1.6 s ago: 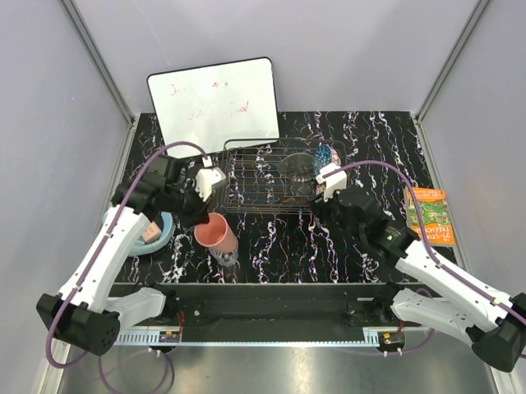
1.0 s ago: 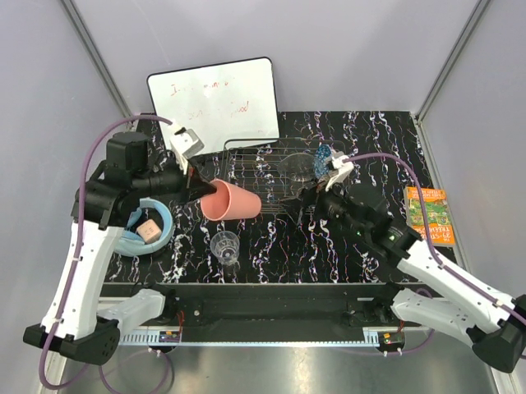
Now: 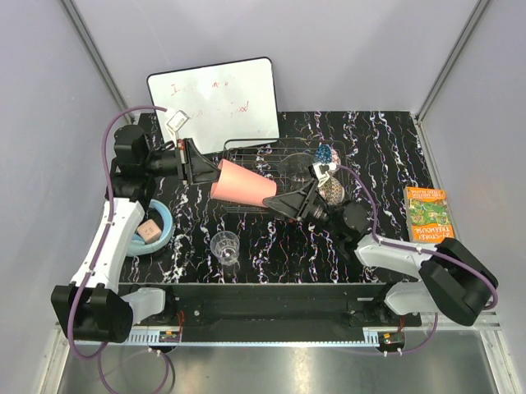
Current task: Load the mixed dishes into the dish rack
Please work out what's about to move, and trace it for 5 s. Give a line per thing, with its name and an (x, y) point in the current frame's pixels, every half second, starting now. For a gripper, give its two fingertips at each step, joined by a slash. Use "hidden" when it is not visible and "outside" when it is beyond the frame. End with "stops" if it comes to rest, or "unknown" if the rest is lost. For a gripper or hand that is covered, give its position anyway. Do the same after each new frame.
pink plastic cup: (243, 185) (248, 176) (254, 167) (263, 158) (275, 158) (274, 156) (271, 160) (265, 171) (256, 185) (255, 195) (253, 194)
wire dish rack: (284, 178) (284, 178) (284, 178) (284, 178) (284, 178) (284, 179) (286, 183) (288, 193) stops
clear glass plate: (298, 167) hidden hidden hidden (298, 167) (298, 168) (299, 172) (300, 184) stops
blue patterned bowl: (327, 162) hidden hidden hidden (327, 162) (327, 162) (328, 167) (330, 179) stops
brown and white patterned bowl: (330, 190) (330, 190) (330, 190) (330, 190) (330, 190) (331, 191) (332, 195) (334, 210) (334, 212) hidden hidden
dark brown plate: hidden hidden hidden (301, 200) (301, 200) (301, 201) (303, 205) (303, 220) stops
left gripper: (219, 176)/(221, 171) (215, 172)/(218, 167) (211, 168)/(214, 162) (213, 171)/(217, 165) (223, 188)/(230, 179) (223, 198)/(228, 193) (223, 206)/(227, 203) (220, 218)/(226, 215) (197, 201)/(209, 189) (189, 202)/(202, 189) (190, 206)/(204, 193)
right gripper: (262, 201)/(271, 194) (262, 188)/(271, 180) (262, 174)/(271, 166) (265, 162)/(274, 152) (269, 159)/(278, 147) (268, 156)/(278, 145) (266, 160)/(277, 150) (259, 170)/(274, 162) (248, 184)/(266, 176) (244, 192)/(266, 186) (243, 191)/(265, 185)

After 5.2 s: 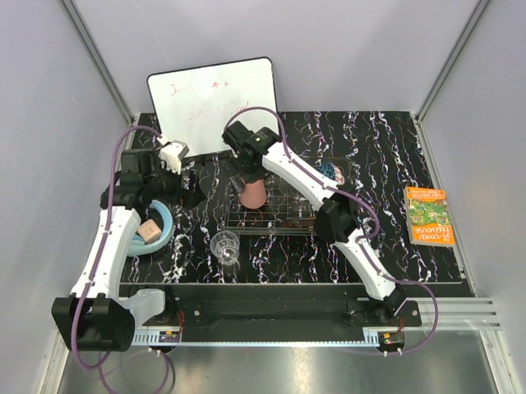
clear drinking glass: (225, 248) (225, 248) (225, 248) (225, 248) (224, 248) (217, 251) (212, 235) (220, 212) (226, 203) (226, 197) (227, 197)
left gripper: (190, 209)/(205, 197) (188, 215)/(205, 203) (185, 238)/(201, 226) (197, 250)/(214, 237) (207, 249)/(216, 240) (206, 247)/(212, 242) (203, 227)/(208, 223) (206, 204)/(211, 199) (211, 194)/(215, 189) (212, 187)/(216, 181) (214, 187)/(218, 181)
right gripper: (239, 192)/(266, 184) (240, 189)/(267, 180) (248, 181)/(273, 170) (272, 200)/(294, 194) (280, 208)/(301, 202) (281, 209)/(302, 203) (269, 201)/(292, 201) (257, 198)/(276, 196) (251, 202)/(263, 195) (241, 204)/(251, 196) (229, 196)/(239, 189)

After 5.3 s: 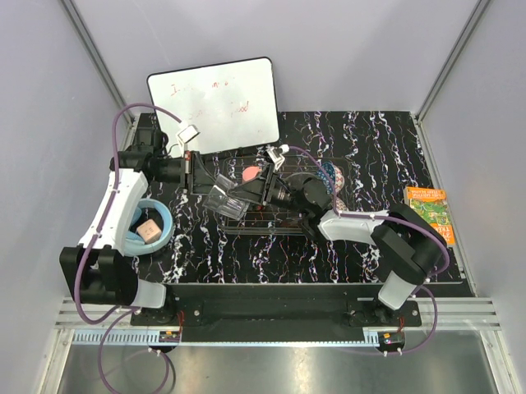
clear drinking glass: (227, 198) (231, 202) (250, 187) (255, 193) (258, 205) (256, 211) stops
left gripper: (214, 187)/(218, 181) (206, 184)/(211, 180) (196, 184)/(201, 181) (176, 196)/(193, 188) (174, 199)/(192, 190) (173, 199)/(192, 190) (173, 200)/(192, 190) (173, 200)/(192, 190) (174, 201)/(192, 192) (178, 206)/(196, 195) (182, 213)/(201, 199)
right gripper: (227, 193)/(237, 186) (231, 195)/(242, 189) (237, 186)/(257, 182) (245, 193)/(268, 187) (245, 204)/(270, 199) (244, 213)/(268, 205) (241, 216)/(268, 206) (237, 219)/(268, 206) (244, 204)/(271, 193) (261, 205)/(284, 195) (279, 218)/(302, 208)

